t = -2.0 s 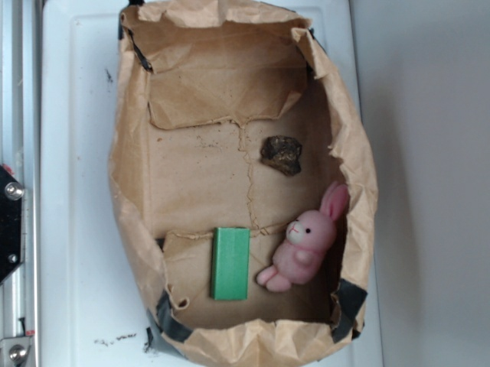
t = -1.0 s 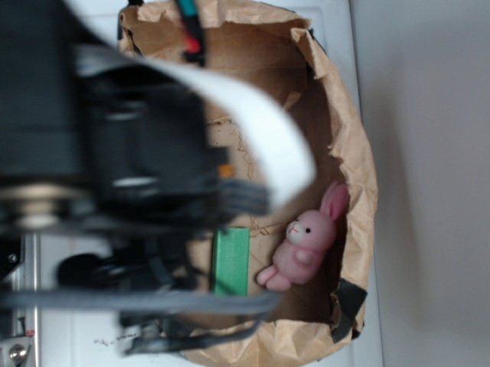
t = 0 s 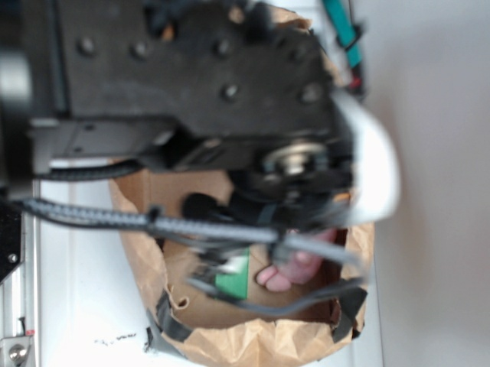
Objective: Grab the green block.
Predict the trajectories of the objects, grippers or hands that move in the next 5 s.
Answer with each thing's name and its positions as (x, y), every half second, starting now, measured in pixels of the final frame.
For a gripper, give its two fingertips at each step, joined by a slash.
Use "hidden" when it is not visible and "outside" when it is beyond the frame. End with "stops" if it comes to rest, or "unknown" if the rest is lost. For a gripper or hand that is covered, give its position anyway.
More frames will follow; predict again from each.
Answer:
green block: (230, 263) (230, 263) (230, 263) (229, 266) (228, 268) (227, 270) (229, 273) (230, 274) (230, 274) (228, 275) (215, 280)
pink plush rabbit: (303, 246) (303, 246) (305, 247) (316, 256) (320, 259) (322, 261) (322, 262) (322, 262) (315, 265) (302, 262) (282, 260)
robot's right gripper: (296, 185)/(249, 258) (286, 224)/(220, 268) (281, 237)/(220, 273) (270, 282)/(200, 296) (296, 295)/(227, 307) (263, 296)/(194, 297) (274, 289)/(202, 289) (265, 287)/(197, 285) (258, 278)/(191, 271) (224, 281)/(159, 265) (201, 284)/(153, 274)

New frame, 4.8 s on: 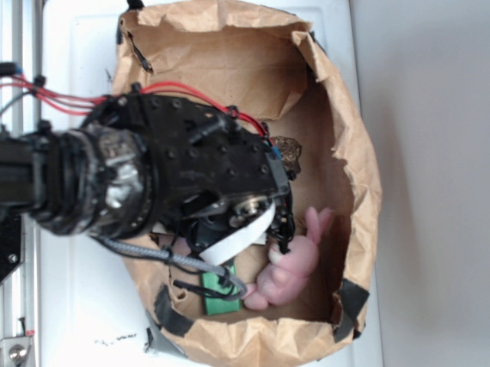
green block: (220, 278) (208, 283) (203, 290) (202, 291) (203, 292) (206, 296) (207, 298) (206, 300) (207, 299) hidden (208, 283)
pink plush rabbit: (289, 264) (272, 256) (266, 253) (265, 252) (267, 252) (268, 252) (267, 252) (265, 252) (268, 251) (280, 262) (288, 275)
robot's right gripper: (214, 282)/(157, 269) (188, 287)/(154, 280) (213, 271)/(191, 273) (243, 253)/(207, 261) (258, 263)/(192, 290) (242, 255)/(194, 312) (246, 259)/(199, 318) (256, 267)/(220, 333) (224, 307)/outside (226, 337)/outside (230, 339)/outside

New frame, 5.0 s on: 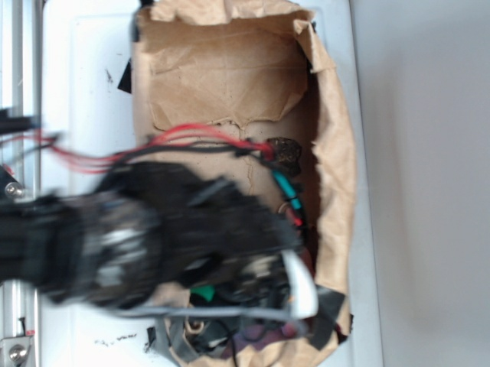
green block: (208, 283) hidden (210, 281) (215, 279) (216, 280) (217, 280) (217, 281) (217, 282) (217, 283) stops
pink plush rabbit: (288, 275) (292, 280) (296, 279) (325, 283) (323, 281) (322, 279) (320, 278) (318, 279) (317, 280) (317, 282) (316, 284)
robot's right gripper: (230, 339)/outside (229, 337)/outside (256, 320)/(226, 357) (312, 287)/(287, 320) (327, 275)/(289, 320) (297, 268)/(246, 326) (233, 295)/(176, 356) (200, 318)/outside (193, 327)/outside (194, 326)/outside (223, 320)/outside

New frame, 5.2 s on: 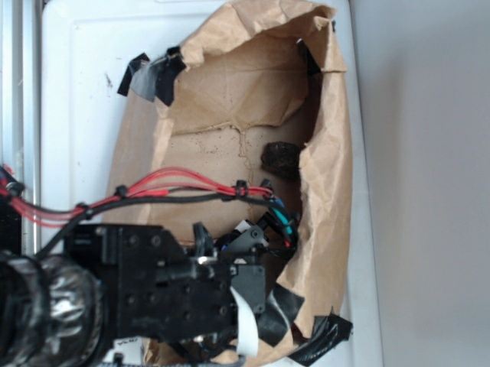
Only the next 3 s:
green block: hidden hidden hidden hidden (191, 252) (204, 222) (217, 191)
robot's right gripper: (229, 324)/outside (236, 324)/outside (227, 320)/(191, 357) (217, 271)/(194, 320) (210, 231)/(202, 289) (254, 193)/(256, 256) (249, 157)/(256, 222)

